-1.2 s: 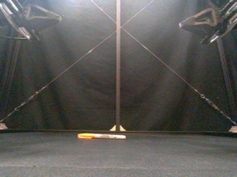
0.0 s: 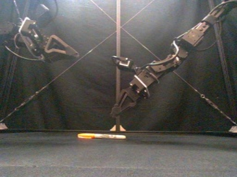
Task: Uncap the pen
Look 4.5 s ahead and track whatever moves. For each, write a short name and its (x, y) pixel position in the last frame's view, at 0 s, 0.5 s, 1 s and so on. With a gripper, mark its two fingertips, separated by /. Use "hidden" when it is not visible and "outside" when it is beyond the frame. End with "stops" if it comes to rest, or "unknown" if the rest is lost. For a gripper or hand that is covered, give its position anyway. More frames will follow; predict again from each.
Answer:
orange pen cap: (86, 136) (86, 136) (86, 136) (81, 111) (77, 87) (75, 69) (74, 62) (75, 61) (72, 56) (68, 53)
white marker pen body: (104, 136) (104, 136) (104, 136) (100, 114) (95, 91) (93, 75) (92, 68) (96, 68) (108, 66) (118, 64)
robot's left gripper: (71, 54)/(70, 51) (73, 62)/(69, 52) (73, 64)/(69, 54) (73, 66)/(70, 56) (73, 67)/(71, 54) (72, 68)/(72, 55) (72, 68)/(71, 54) (72, 63)/(71, 57) (70, 55)/(69, 49) (64, 54)/(63, 47)
robot's right gripper: (112, 101)/(114, 104) (114, 114)/(116, 115) (117, 124)/(119, 125) (123, 121)/(124, 121) (116, 84)/(117, 85) (110, 69)/(110, 71) (109, 64)/(109, 66) (112, 64)/(112, 65) (128, 62)/(128, 64) (136, 60)/(135, 62)

